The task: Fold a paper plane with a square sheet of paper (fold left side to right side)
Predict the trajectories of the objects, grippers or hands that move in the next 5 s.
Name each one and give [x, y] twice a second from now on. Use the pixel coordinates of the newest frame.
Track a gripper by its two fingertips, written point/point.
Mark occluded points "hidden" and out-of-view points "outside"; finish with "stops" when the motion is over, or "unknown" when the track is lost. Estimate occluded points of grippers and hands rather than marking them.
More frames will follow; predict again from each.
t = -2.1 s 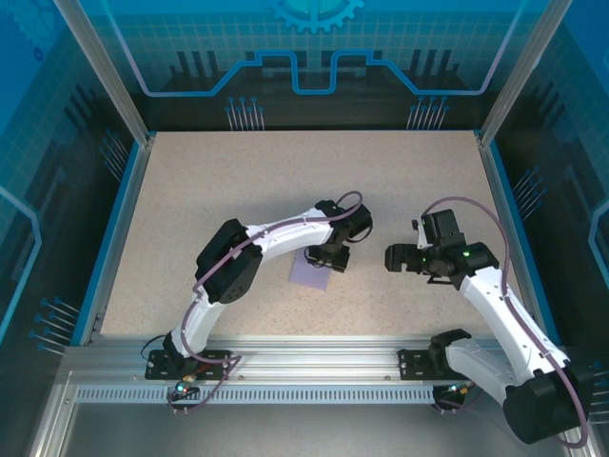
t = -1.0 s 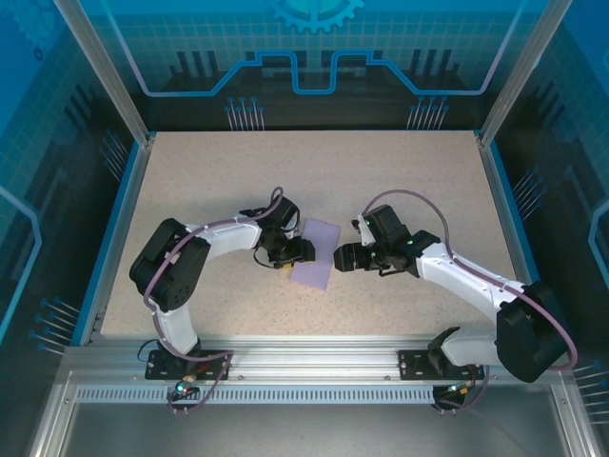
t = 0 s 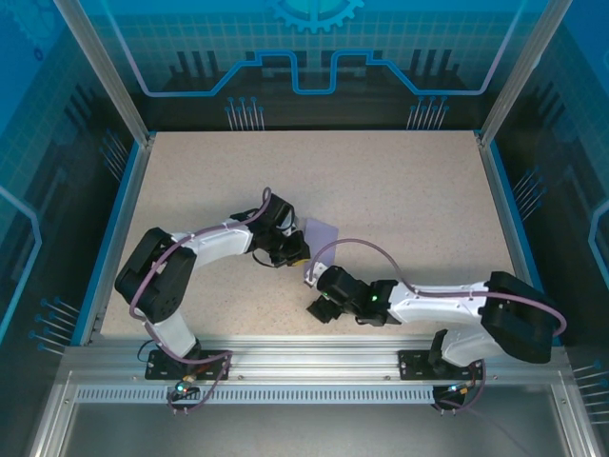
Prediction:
robot's left gripper: [307, 260]/[309, 259] [309, 262]/[310, 261] [299, 264]/[311, 259] [300, 248]/[305, 246] [320, 249]/[323, 248] [318, 254]/[320, 253] stops
robot's right gripper: [314, 302]/[332, 279] [303, 289]/[315, 273] [313, 279]/[313, 279] [314, 285]/[314, 285] [314, 285]/[314, 285] [319, 279]/[319, 279] [324, 275]/[324, 275] [326, 274]/[326, 274] stops

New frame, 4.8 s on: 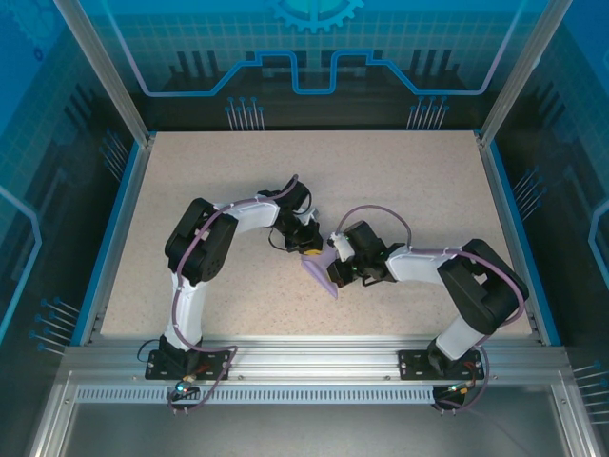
robot's left gripper: [319, 254]/[320, 253] [319, 253]/[321, 253] [312, 241]/[319, 240] [305, 254]/[307, 253] [314, 269]/[316, 269] stops
robot's right gripper: [330, 273]/[330, 273] [328, 274]/[328, 274] [329, 275]/[329, 275] [329, 274]/[329, 274] [328, 275]/[328, 275] [328, 275]/[328, 275] [329, 274]/[330, 274] [337, 268]/[340, 268] [319, 285]/[319, 285] [322, 286]/[322, 286] [324, 288]/[324, 288]

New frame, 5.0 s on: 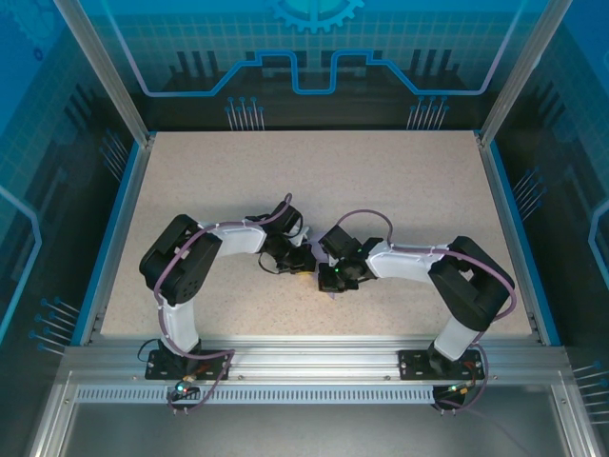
robot's left gripper: [312, 272]/[314, 272] [312, 272]/[314, 272] [312, 273]/[314, 273] [313, 273]/[315, 273] [313, 274]/[315, 274] [309, 270]/[313, 270] [318, 281]/[319, 281] [323, 284]/[324, 284] [321, 285]/[322, 285] [319, 285]/[320, 285] [314, 280]/[315, 280]
robot's right gripper: [324, 288]/[324, 288] [332, 295]/[332, 295] [335, 298]/[335, 298] [340, 301]/[340, 301] [330, 289]/[330, 289] [332, 293]/[332, 293] stops

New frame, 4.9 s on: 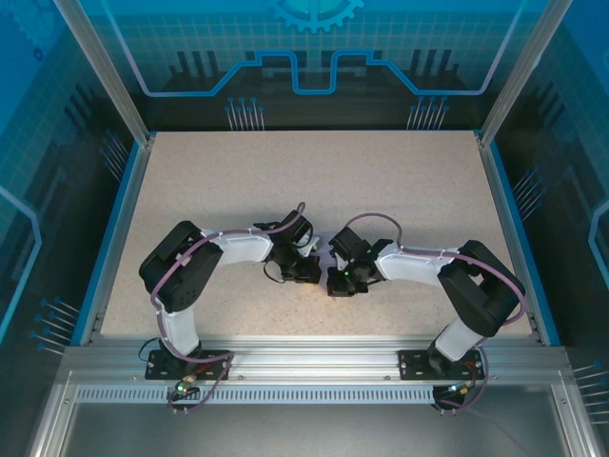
robot's left gripper: [316, 282]/[317, 282] [306, 273]/[307, 273] [299, 267]/[300, 266] [283, 254]/[291, 253] [290, 269]/[303, 264] [303, 267]/[313, 263] [309, 262]/[313, 261] [311, 261]/[316, 258] [306, 262]/[315, 258] [289, 249]/[305, 242] [294, 266]/[306, 261]
robot's right gripper: [333, 293]/[333, 293] [333, 294]/[333, 294] [333, 294]/[333, 294] [331, 283]/[337, 283] [332, 269]/[344, 265] [336, 281]/[349, 275] [327, 293]/[340, 284] [325, 289]/[338, 281] [330, 286]/[334, 283] stops

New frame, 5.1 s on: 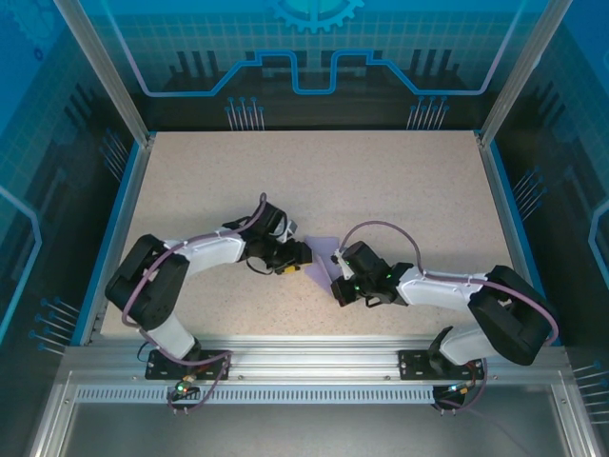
robot's left gripper: [299, 268]/[311, 263] [310, 264]/[322, 260] stops
robot's right gripper: [335, 289]/[335, 289] [334, 289]/[334, 289] [334, 290]/[334, 290] [330, 283]/[337, 281] [331, 271]/[338, 271] [327, 271]/[332, 272] [331, 273]/[332, 273] [334, 273]/[335, 273] stops

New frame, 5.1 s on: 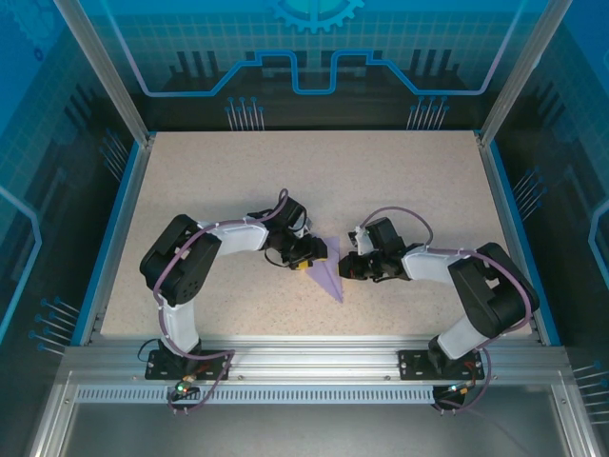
robot's left gripper: [311, 265]/[325, 260] [311, 265]/[325, 260] [311, 265]/[325, 260] [313, 254]/[322, 251] [328, 256]/[330, 256] [325, 260]/[326, 259] stops
robot's right gripper: [338, 271]/[339, 271] [339, 274]/[340, 274] [339, 274]/[340, 274] [339, 273]/[339, 273] [338, 274]/[338, 274] [338, 274]/[338, 274] [339, 272]/[343, 272] [334, 270]/[338, 271] [330, 285]/[334, 285] [334, 292]/[338, 293] [334, 295]/[338, 295]

